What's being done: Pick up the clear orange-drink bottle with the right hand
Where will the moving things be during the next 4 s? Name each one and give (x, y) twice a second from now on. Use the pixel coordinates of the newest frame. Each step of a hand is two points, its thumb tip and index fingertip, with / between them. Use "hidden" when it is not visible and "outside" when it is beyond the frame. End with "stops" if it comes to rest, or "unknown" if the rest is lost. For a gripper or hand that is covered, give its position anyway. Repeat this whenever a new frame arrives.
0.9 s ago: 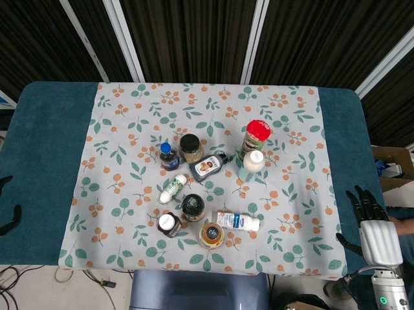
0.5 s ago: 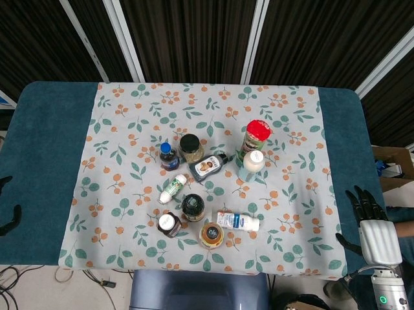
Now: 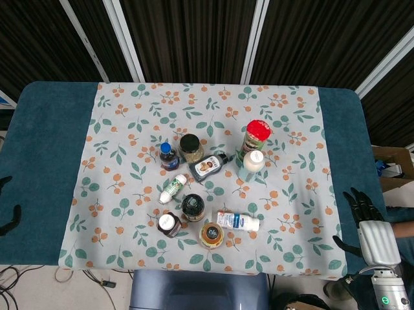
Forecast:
clear orange-drink bottle: (211, 235) (211, 235) (211, 235) (211, 235) (211, 235) (211, 235) (211, 236) (227, 222) (237, 204)
right robot hand: (334, 237)/(343, 192) (301, 254)/(308, 201) (261, 270)/(254, 216) (240, 264)/(232, 218) (219, 257)/(211, 216) (210, 251)/(201, 224) (208, 251)/(201, 226) (223, 236)/(217, 210) (234, 218)/(228, 191)

